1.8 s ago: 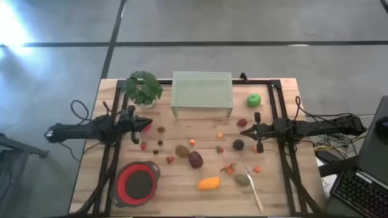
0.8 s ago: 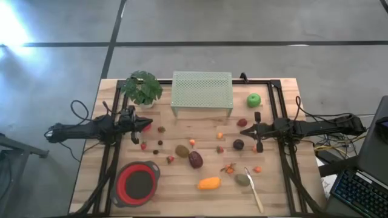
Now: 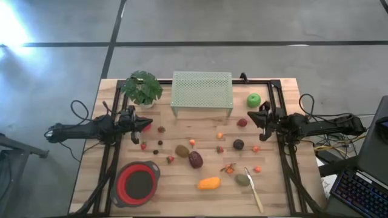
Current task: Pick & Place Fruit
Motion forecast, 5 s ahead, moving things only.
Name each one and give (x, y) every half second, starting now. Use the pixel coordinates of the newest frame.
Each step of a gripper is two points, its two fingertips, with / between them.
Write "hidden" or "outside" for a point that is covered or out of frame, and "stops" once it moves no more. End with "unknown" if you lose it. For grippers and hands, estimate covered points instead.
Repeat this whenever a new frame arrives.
robot's left gripper: (155, 122)/(155, 122) (155, 122)/(155, 122) (154, 122)/(154, 122) (148, 116)/(147, 119) (156, 118)/(155, 125) (148, 131)/(148, 135) (145, 151)/(145, 154) (146, 156)/(147, 159) (139, 154)/(140, 162) (141, 158)/(142, 164) (139, 160)/(140, 166)
robot's right gripper: (247, 113)/(247, 113) (244, 117)/(244, 117) (243, 117)/(243, 117) (241, 118)/(241, 118) (238, 120)/(238, 120) (238, 123)/(238, 123) stops

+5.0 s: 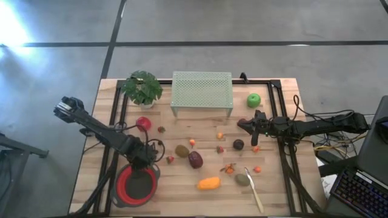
red and gray colander: (136, 184) (139, 185) (148, 181) (172, 156) (195, 113) (203, 88) (202, 79) stops
robot's left gripper: (139, 160)/(140, 166) (139, 163)/(139, 164) (142, 165)/(142, 166) (163, 139)/(163, 139) (181, 96)/(181, 96) (191, 73)/(191, 74) (185, 72)/(186, 73) (186, 74)/(186, 74) (183, 73)/(188, 74) (176, 65)/(180, 67) (168, 78)/(171, 83)

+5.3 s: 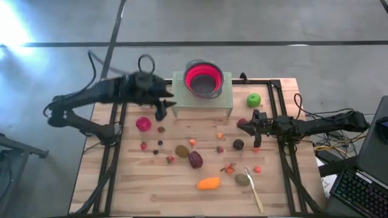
small orange-red fruit: (256, 148) (256, 148) hidden hidden hidden hidden (256, 148) (255, 149) hidden hidden (218, 95)
robot's left gripper: (174, 96)/(176, 103) (176, 119)/(177, 126) (173, 125)/(172, 133) (172, 130)/(171, 137) (173, 134)/(171, 141) stops
robot's right gripper: (237, 126)/(237, 126) (234, 130)/(234, 130) (248, 142)/(248, 142) (260, 156)/(261, 155) (259, 155)/(264, 150) (256, 151)/(261, 148) (255, 150)/(258, 147) (255, 149)/(256, 149) (253, 144)/(253, 144) (233, 121)/(233, 121) (216, 87)/(216, 87)

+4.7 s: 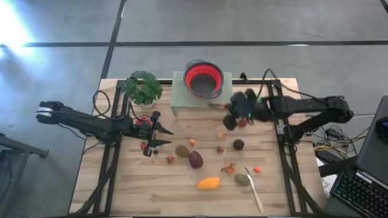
small orange-red fruit: (225, 107) (214, 87) (206, 78) (204, 78) hidden hidden hidden hidden hidden (210, 88) (210, 88)
robot's right gripper: (225, 105)/(225, 105) (214, 80)/(214, 80) (205, 76)/(205, 76) (205, 78)/(205, 78) (208, 80)/(208, 80) (207, 80)/(208, 79) (204, 78)/(208, 74) (200, 75)/(205, 70) (206, 81)/(209, 76) (217, 93)/(219, 89) (221, 115)/(222, 113)

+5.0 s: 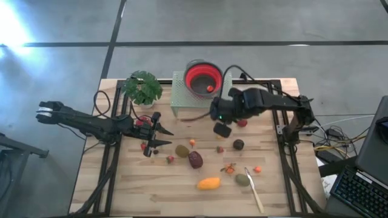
robot's right gripper: (221, 115)/(222, 113) (226, 129)/(227, 126) (224, 140)/(225, 137) (218, 148)/(219, 143) (213, 154)/(213, 147) (213, 154)/(214, 149) (213, 155)/(213, 151) (213, 153)/(213, 149) (215, 148)/(215, 147) (211, 145)/(211, 145) (199, 134)/(199, 134)

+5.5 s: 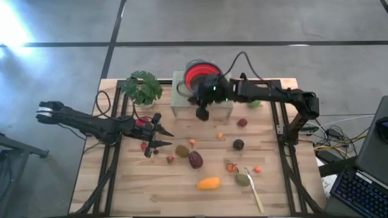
strawberry: (190, 100) (198, 79) (202, 75) (205, 77) (207, 79) stops
robot's right gripper: (189, 100)/(189, 100) (197, 77)/(197, 77) (201, 75)/(201, 75) (205, 78)/(205, 78) (206, 78)/(206, 78) (206, 79)/(207, 78) (205, 78)/(208, 74) (202, 77)/(205, 73) (207, 88)/(209, 84) (212, 107)/(214, 101) (220, 121)/(221, 116)

